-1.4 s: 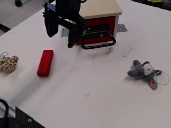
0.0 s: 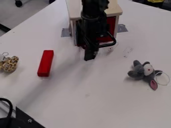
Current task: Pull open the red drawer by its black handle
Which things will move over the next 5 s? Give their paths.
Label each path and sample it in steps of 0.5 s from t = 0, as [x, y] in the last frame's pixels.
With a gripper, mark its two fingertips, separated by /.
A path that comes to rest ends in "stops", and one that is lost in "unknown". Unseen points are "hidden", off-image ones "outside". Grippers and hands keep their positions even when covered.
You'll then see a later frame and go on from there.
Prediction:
red drawer with black handle: [96, 28] [96, 28] [96, 28] [96, 28] [96, 28] [96, 28] [96, 29] [96, 32] [97, 37] [98, 41] [99, 44]
black robot gripper: [89, 59]/[83, 48] [97, 58]/[91, 46] [104, 55]/[98, 42] [105, 54]/[99, 41] [103, 54]/[98, 41] [102, 52]/[99, 43] [101, 51]/[100, 45] [101, 54]/[100, 50] [102, 62]/[101, 57] [102, 67]/[102, 62] [106, 73]/[105, 68]

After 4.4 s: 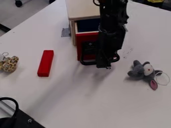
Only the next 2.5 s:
red drawer with black handle: [97, 40] [99, 43] [100, 46] stops
black robot gripper: [102, 66]/[101, 61] [105, 72]/[104, 67] [107, 76]/[105, 69] [107, 77]/[103, 64] [104, 68]/[100, 55] [102, 61]/[97, 47]

